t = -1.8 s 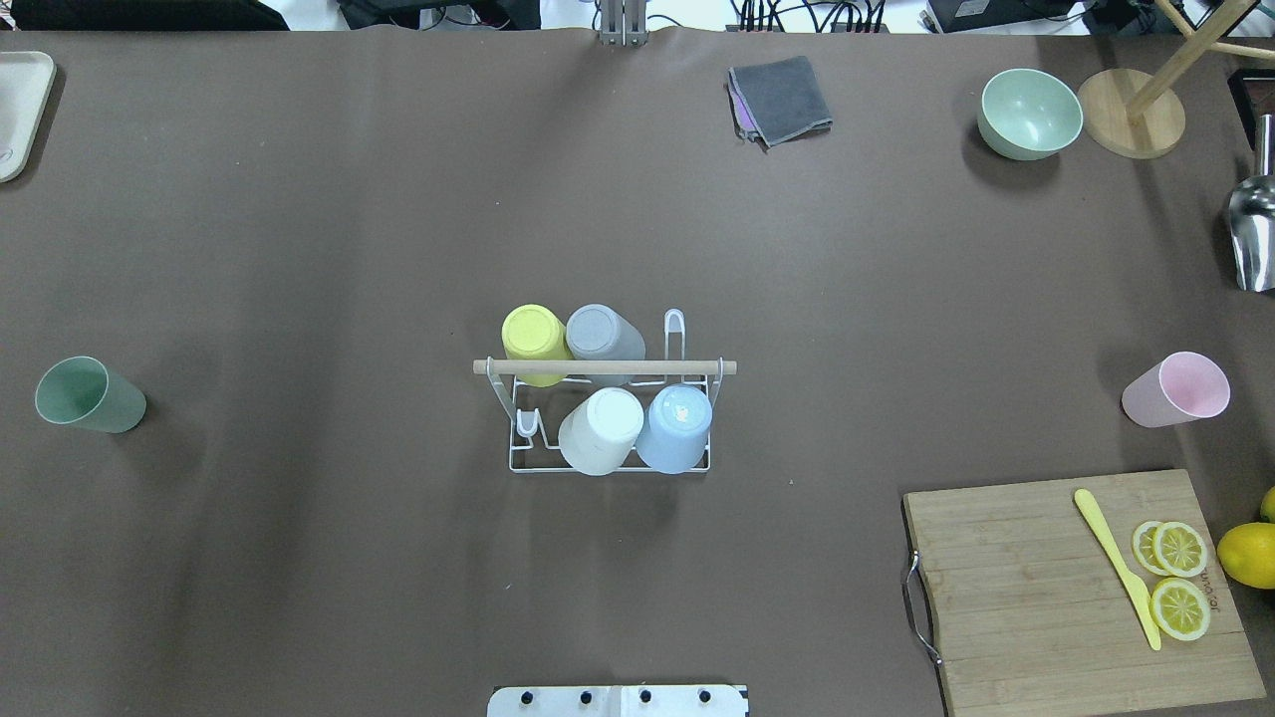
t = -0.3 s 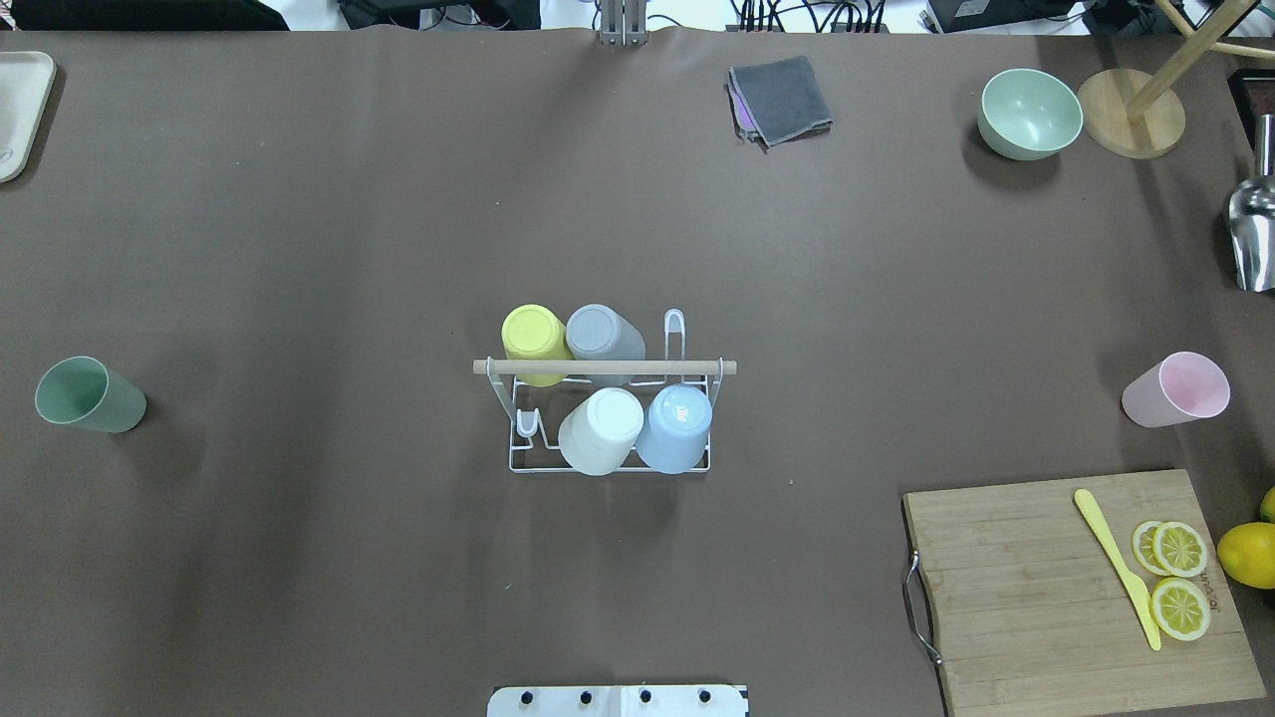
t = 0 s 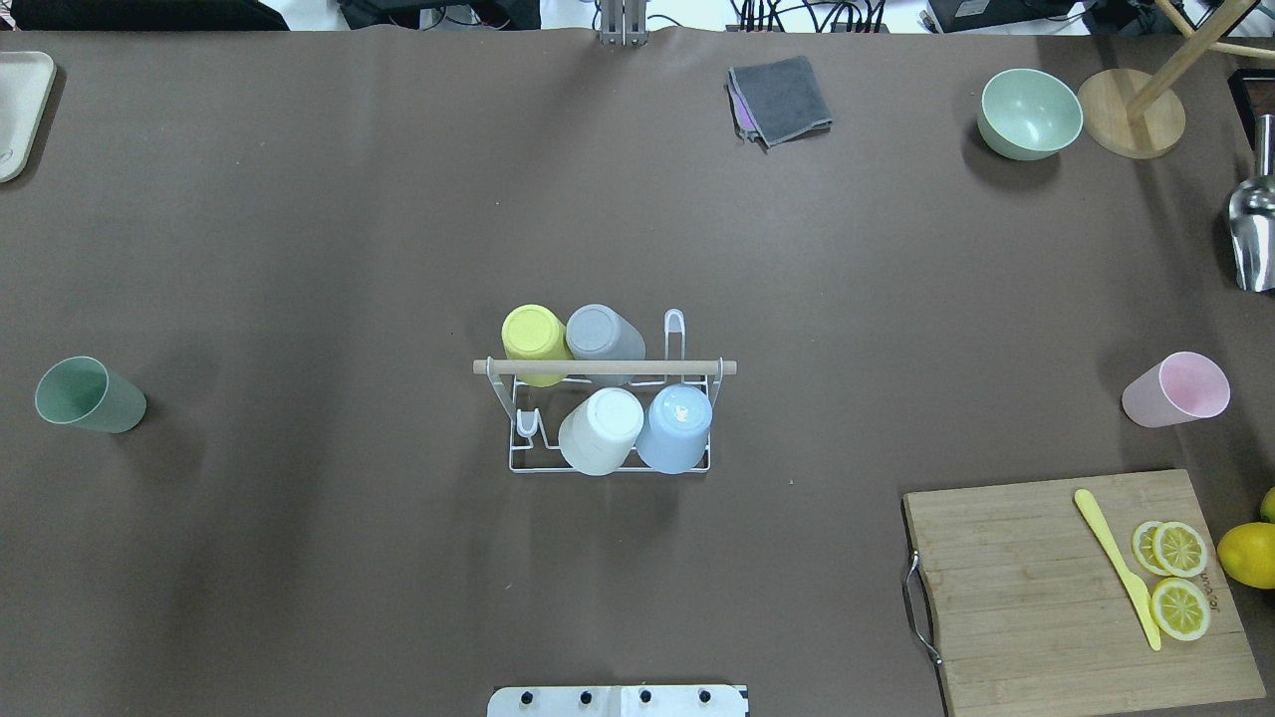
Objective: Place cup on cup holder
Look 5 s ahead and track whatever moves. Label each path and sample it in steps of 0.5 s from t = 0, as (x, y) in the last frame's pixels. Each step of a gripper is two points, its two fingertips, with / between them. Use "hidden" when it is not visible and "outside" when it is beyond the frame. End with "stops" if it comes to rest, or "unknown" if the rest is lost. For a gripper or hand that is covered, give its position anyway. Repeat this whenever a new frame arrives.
robot's left gripper: outside outside outside outside/(47, 226) (14, 205)/(88, 217) (55, 219)/(127, 236) (68, 254)/(142, 269) (72, 299)/(146, 311) (87, 346)/(159, 357) (93, 378)/(162, 388) (91, 391)/(158, 401)
robot's right gripper: outside outside (1232, 268)/outside (1212, 265)/outside (1182, 273)/(1264, 286) (1161, 299)/(1242, 309) (1124, 321)/(1200, 327) (1118, 342)/(1189, 342) (1124, 352)/(1195, 352) (1122, 361)/(1193, 362) (1124, 368)/(1196, 369)

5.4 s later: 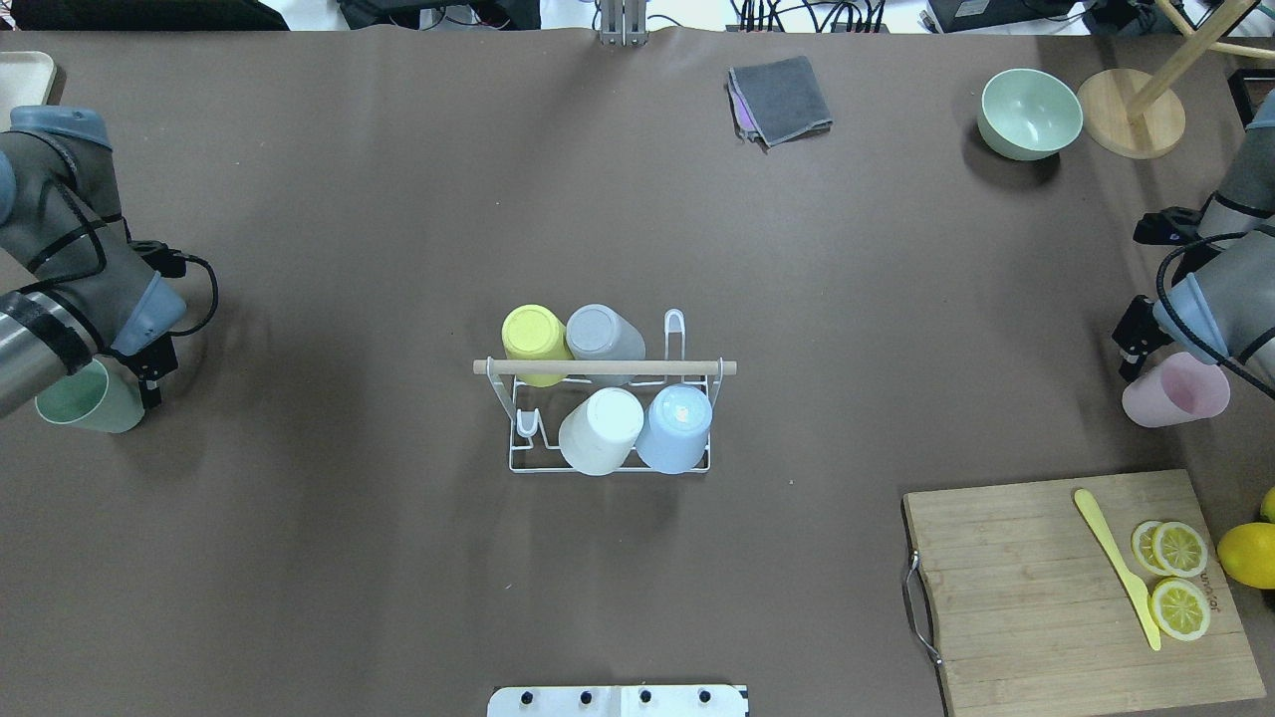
green cup: (90, 394) (90, 394) (90, 394) (90, 394) (86, 397) (63, 387) (32, 356) (6, 323) hidden hidden (51, 197)
pink cup: (1175, 390) (1175, 390) (1175, 390) (1177, 390) (1180, 392) (1183, 397) (1186, 382) (1186, 359) (1148, 323) (1115, 290) (1094, 271)
robot's left gripper: (90, 395)/(156, 405) (91, 394)/(158, 404) (87, 398)/(156, 408) (81, 404)/(149, 413) (85, 411)/(138, 418) (59, 406)/(114, 412) (31, 369)/(88, 377) outside/(52, 343) outside/(25, 296) outside/(42, 258) (41, 181)/(94, 219)
robot's right gripper: (1128, 378)/(1199, 378) (1127, 388)/(1197, 387) (1124, 393)/(1193, 392) (1122, 400)/(1189, 398) (1122, 405)/(1186, 403) (1129, 411)/(1178, 410) (1132, 408)/(1182, 407) (1132, 375)/(1177, 372) (1092, 339)/(1128, 340) (1060, 296)/(1089, 302) (1042, 276)/(1064, 283)

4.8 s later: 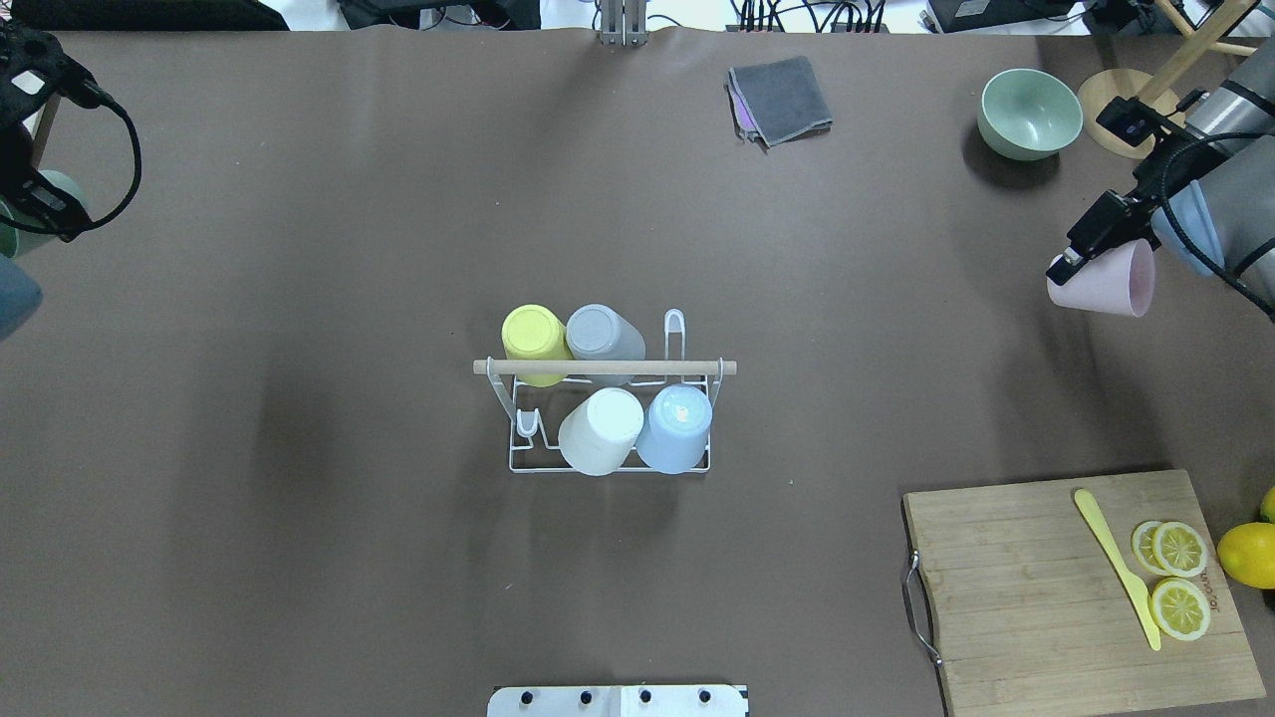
green cup: (32, 211) (91, 166) (177, 135) (254, 145) (311, 202) (362, 284) (371, 340) (371, 312) (343, 268) (311, 241) (303, 231)
pink cup: (1104, 277) (1073, 259) (1056, 209) (1042, 185) (1002, 197) (942, 210) (900, 210) (850, 222) (794, 258) (754, 267) (720, 271)
robot's left gripper: (21, 195)/(75, 233) (89, 148)/(140, 185) (184, 117)/(232, 152) (257, 107)/(300, 142) (339, 176)/(379, 215) (376, 254)/(422, 298) (373, 302)/(421, 350) (368, 273)/(420, 319) (332, 229)/(390, 269) (295, 204)/(358, 238) (285, 196)/(348, 229)
robot's right gripper: (1049, 282)/(1074, 288) (1025, 254)/(1038, 269) (1010, 188)/(1005, 216) (1017, 149)/(989, 174) (983, 173)/(942, 188) (931, 185)/(887, 187) (892, 195)/(851, 178) (845, 214)/(806, 182) (786, 264)/(752, 221) (745, 281)/(713, 231) (713, 291)/(684, 236)

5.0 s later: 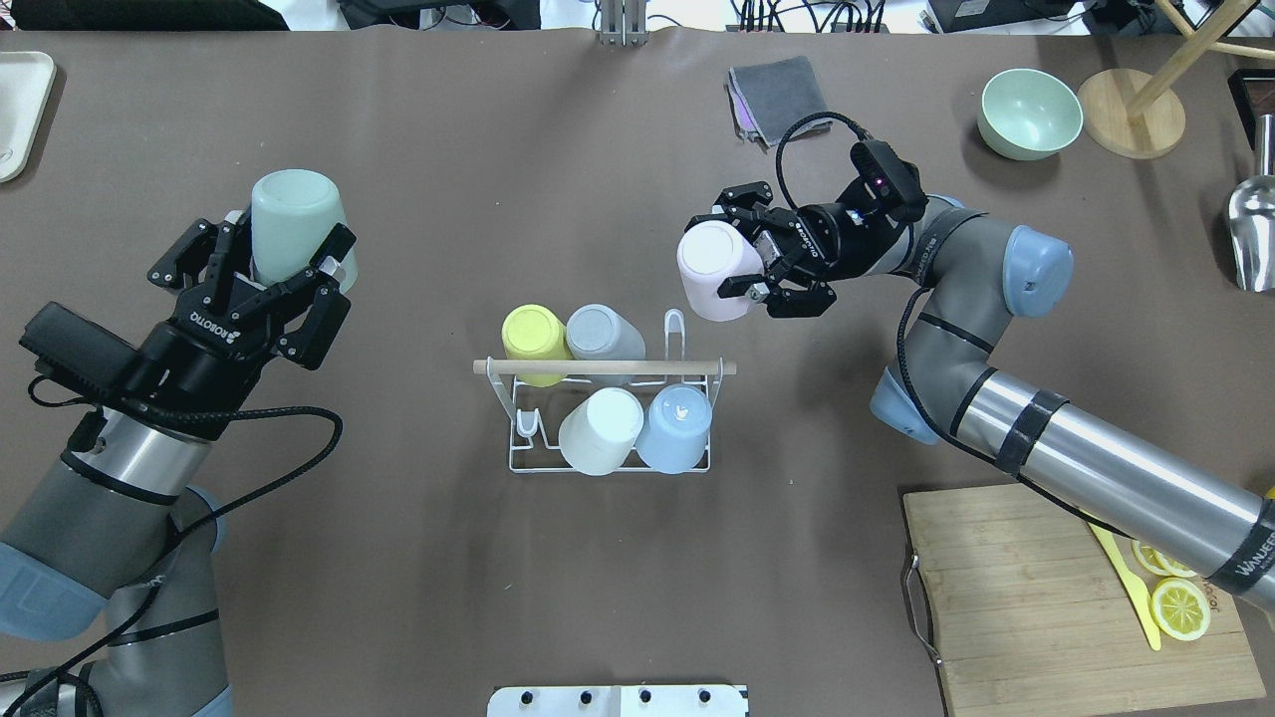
green cup: (303, 231) (299, 233) (299, 233) (299, 233) (302, 231) (303, 231) (305, 235) (341, 236) (391, 246) (416, 274) (433, 315)
pink cup: (721, 271) (698, 285) (679, 293) (672, 299) (673, 307) (666, 331) stops
robot's left gripper: (285, 196)/(349, 229) (281, 196)/(345, 230) (281, 197)/(344, 230) (280, 197)/(343, 231) (285, 196)/(348, 230) (284, 196)/(347, 230) (286, 198)/(349, 232) (319, 197)/(382, 232) (379, 201)/(441, 239) (417, 254)/(473, 296) (443, 302)/(494, 347)
robot's right gripper: (714, 290)/(685, 235) (691, 304)/(663, 250) (670, 311)/(643, 256) (664, 319)/(639, 263) (665, 329)/(640, 273) (680, 333)/(647, 258) (693, 300)/(660, 222) (747, 222)/(711, 159) (808, 169)/(772, 139) (832, 163)/(808, 173) (862, 179)/(852, 217)

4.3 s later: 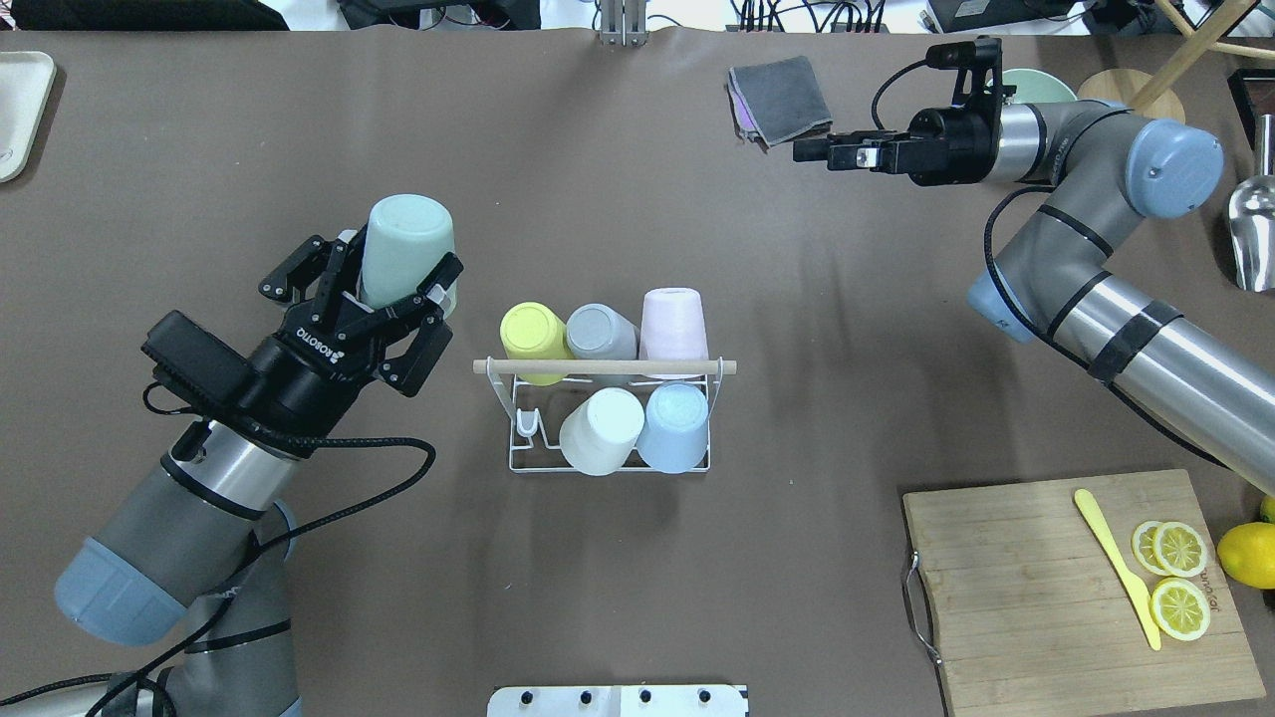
green cup: (408, 257) (425, 297) (442, 338) (459, 379) (477, 373) (496, 376) (510, 386) (516, 397) stops
robot's left gripper: (396, 221)/(455, 260) (435, 283)/(488, 327) (448, 327)/(498, 374) (457, 342)/(506, 386) (469, 335)/(520, 378) (488, 336)/(539, 379) (504, 351)/(554, 394) (508, 358)/(558, 402) stops
robot's right gripper: (821, 163)/(792, 155) (849, 161)/(833, 190) (879, 215)/(881, 258) (905, 261)/(924, 300) (925, 285)/(955, 320) (958, 317)/(989, 343) (1047, 344)/(1092, 349) (1128, 365)/(1182, 350) (1170, 388)/(1227, 371) (1239, 368)/outside (1265, 349)/outside

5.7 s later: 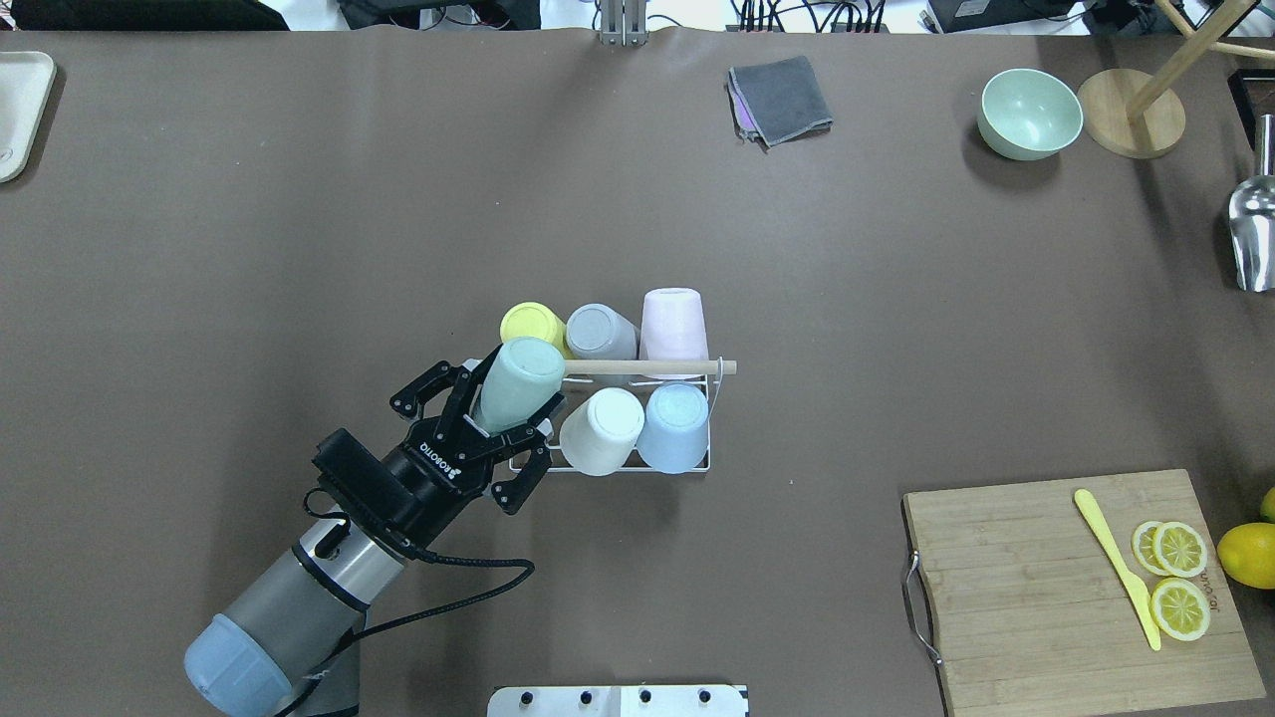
green cup: (520, 390) (520, 394) (523, 414) (527, 435) stops
robot's left gripper: (510, 351)/(559, 394) (511, 355)/(560, 397) (512, 359)/(561, 401) (492, 362)/(558, 419) (473, 342)/(544, 400) (407, 277)/(487, 341) (354, 177)/(439, 242) (318, 177)/(390, 241) (275, 178)/(336, 243) (138, 209)/(201, 267) outside/(51, 292)

